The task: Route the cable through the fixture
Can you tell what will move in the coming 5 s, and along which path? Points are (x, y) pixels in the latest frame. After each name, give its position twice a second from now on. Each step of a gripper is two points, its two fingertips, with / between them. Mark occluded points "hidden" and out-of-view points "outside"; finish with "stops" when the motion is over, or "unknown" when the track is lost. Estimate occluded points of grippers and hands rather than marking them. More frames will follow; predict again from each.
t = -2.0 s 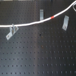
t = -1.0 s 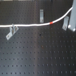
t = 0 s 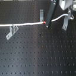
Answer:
white cable with red tape: (40, 23) (41, 23) (42, 23) (42, 22) (42, 21) (42, 17) (43, 16) (44, 17) (42, 17) (41, 18) (39, 18)
robot gripper: (69, 19)/(71, 19) (66, 18)/(68, 18) (65, 16)/(66, 16) (67, 15)/(68, 15) (60, 12)/(62, 12) (61, 12)/(62, 11) (63, 12)/(64, 11) (64, 12)/(65, 11) (63, 14)/(64, 13) (62, 16)/(63, 15) (60, 17)/(62, 17)

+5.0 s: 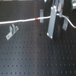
robot gripper: (60, 17)/(62, 17) (61, 19)/(62, 19) (62, 19)/(63, 19) (61, 20)/(63, 20) (60, 20)/(61, 20) (58, 21)/(59, 20) (56, 21)/(58, 21) (57, 22)/(58, 21) (58, 22)/(59, 22) (58, 21)/(59, 21) (56, 20)/(58, 20)

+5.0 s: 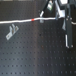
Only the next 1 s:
robot gripper: (56, 20)/(58, 20) (56, 20)/(58, 20) (55, 17)/(57, 17)

